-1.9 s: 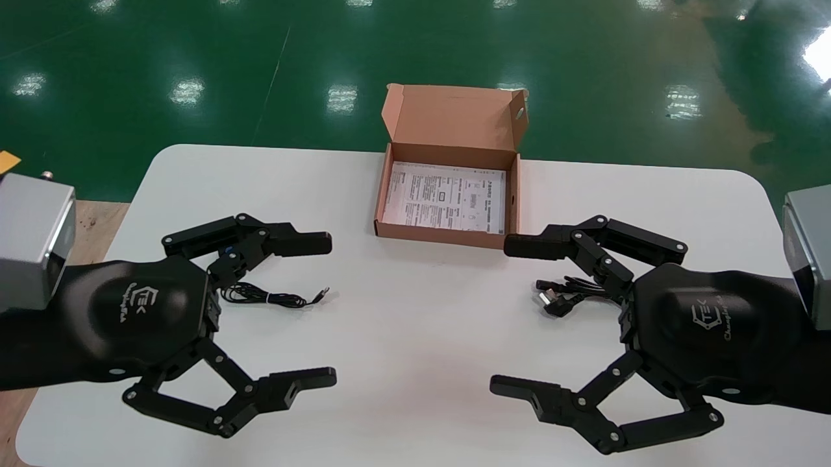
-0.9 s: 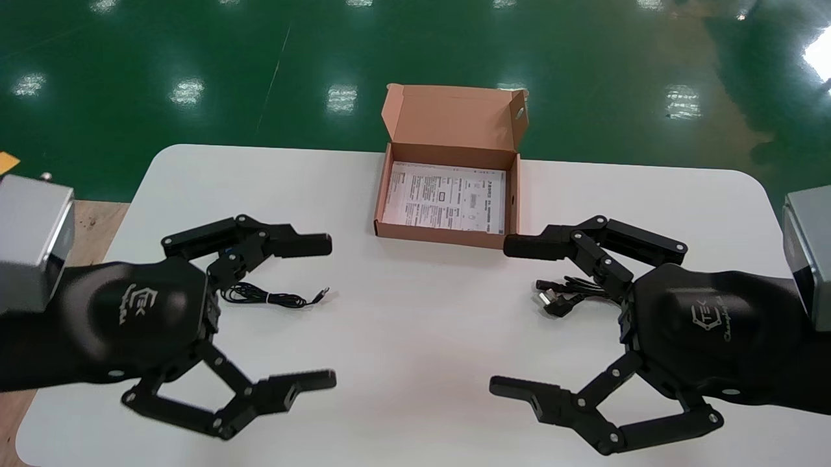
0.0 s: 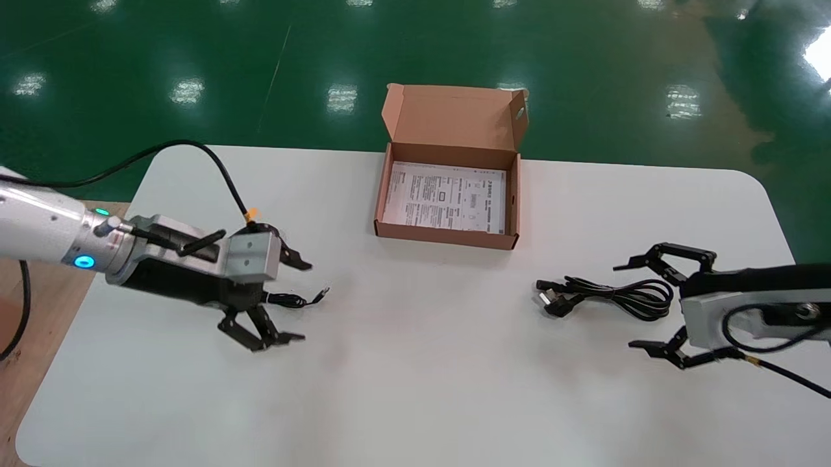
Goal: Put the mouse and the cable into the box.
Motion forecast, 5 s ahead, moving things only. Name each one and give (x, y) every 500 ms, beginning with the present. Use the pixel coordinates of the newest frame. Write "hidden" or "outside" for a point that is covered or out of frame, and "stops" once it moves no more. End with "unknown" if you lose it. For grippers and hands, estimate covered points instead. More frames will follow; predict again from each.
black wired mouse: (249, 244) (249, 244) (249, 244) (249, 244) (249, 244) (249, 244) (249, 243) (248, 237) (254, 80) (271, 27) (305, 35)
bundled black power cable: (606, 298) (606, 298) (606, 298) (606, 298) (606, 298) (606, 298) (606, 292) (612, 269) (516, 169) (469, 174) (451, 187)
robot's left gripper: (288, 298) (260, 289) (252, 293) (249, 298) (251, 298) (254, 298) (256, 299) (228, 227) outside outside outside
robot's right gripper: (631, 287) (621, 277) (618, 274) (617, 284) (616, 282) (612, 281) (610, 281) (612, 237) (525, 132) (473, 162) (458, 169)

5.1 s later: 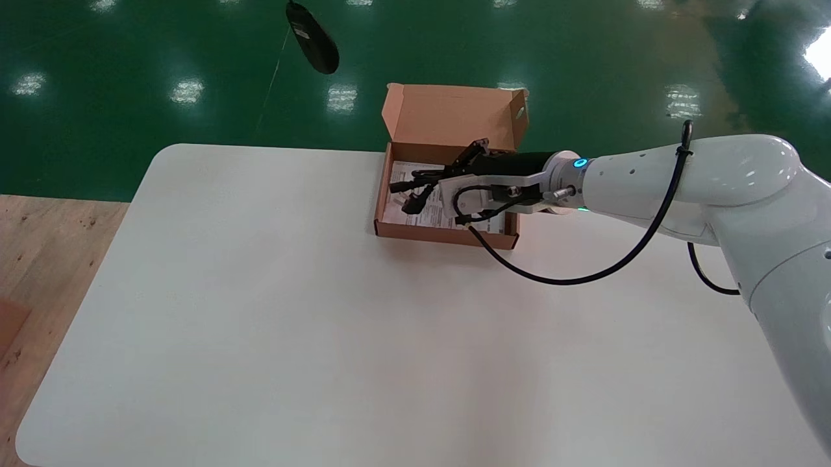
black wired mouse: (313, 38) (356, 82) (400, 126) hidden hidden hidden hidden (405, 175) stops
robot's left gripper: outside outside (415, 22) (447, 78) (454, 148) (448, 190) (448, 191) (447, 199) (426, 205) (384, 219) (324, 270)
robot's right gripper: (457, 169) (463, 161) (599, 74) (730, 101) (763, 121) (762, 135) (742, 143) (680, 143) (621, 150) (578, 176) (550, 253)

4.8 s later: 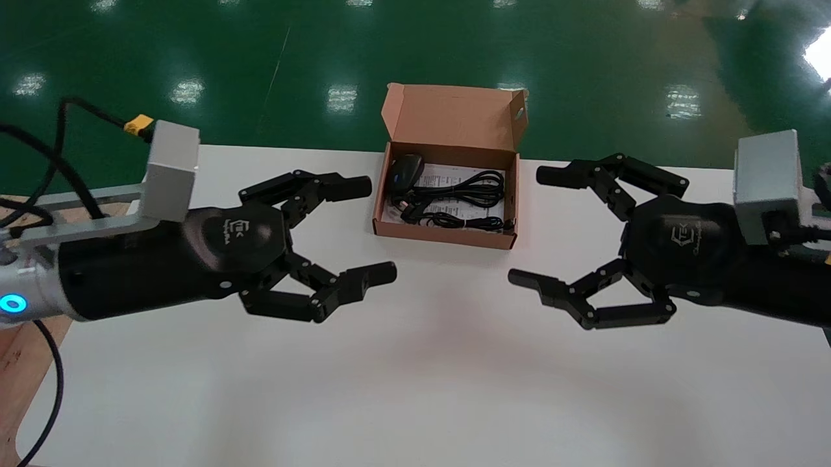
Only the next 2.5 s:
robot's left gripper: (350, 243) (289, 324) (285, 331) (289, 324) stops
robot's right gripper: (560, 210) (547, 295) stops

